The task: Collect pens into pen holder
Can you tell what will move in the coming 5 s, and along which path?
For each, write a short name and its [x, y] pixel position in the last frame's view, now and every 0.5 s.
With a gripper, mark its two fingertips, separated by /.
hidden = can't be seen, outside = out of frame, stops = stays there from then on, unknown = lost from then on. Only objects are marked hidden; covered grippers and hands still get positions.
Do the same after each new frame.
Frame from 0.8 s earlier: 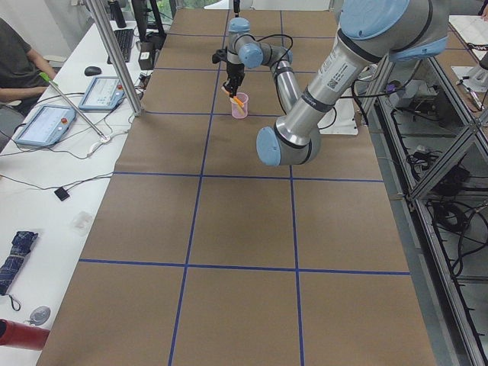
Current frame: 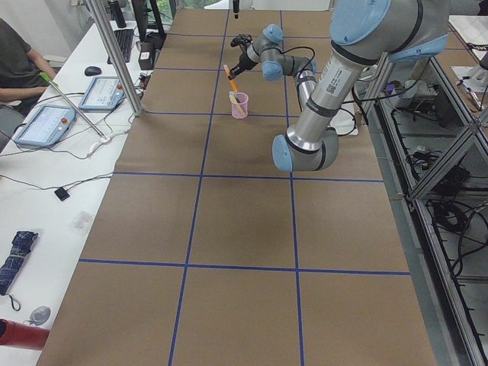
orange pen: [230, 79] [233, 81] [236, 83] [238, 92] [239, 103] [239, 103] hidden hidden hidden [239, 103] [239, 103]
robot's left gripper: [229, 79]/[231, 78] [234, 83]/[236, 82] [237, 84]/[239, 83] [237, 85]/[239, 84] [234, 86]/[242, 82] [235, 92]/[244, 87] [218, 125]/[227, 117] [198, 188]/[206, 174] [199, 231]/[202, 208] [195, 230]/[198, 206] [190, 241]/[196, 218]

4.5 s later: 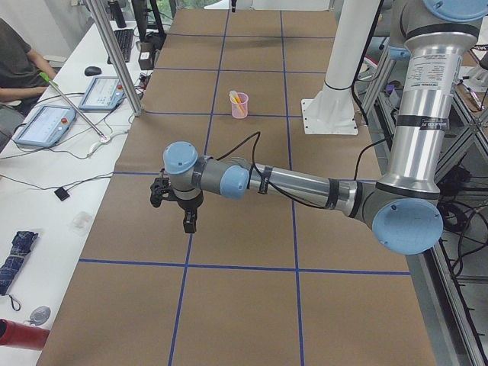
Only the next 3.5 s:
robot's left gripper: [194, 231]/[197, 207] [190, 241]/[196, 218] [194, 241]/[200, 217] [202, 242]/[206, 218] [202, 249]/[206, 225] [192, 241]/[198, 216] [203, 236]/[209, 212] [209, 241]/[213, 216]
robot's right gripper: [234, 14]/[234, 8] [231, 13]/[232, 8] [229, 13]/[230, 8] [235, 11]/[235, 6] [237, 6]/[237, 2] [234, 1]/outside [236, 0]/outside [238, 3]/outside

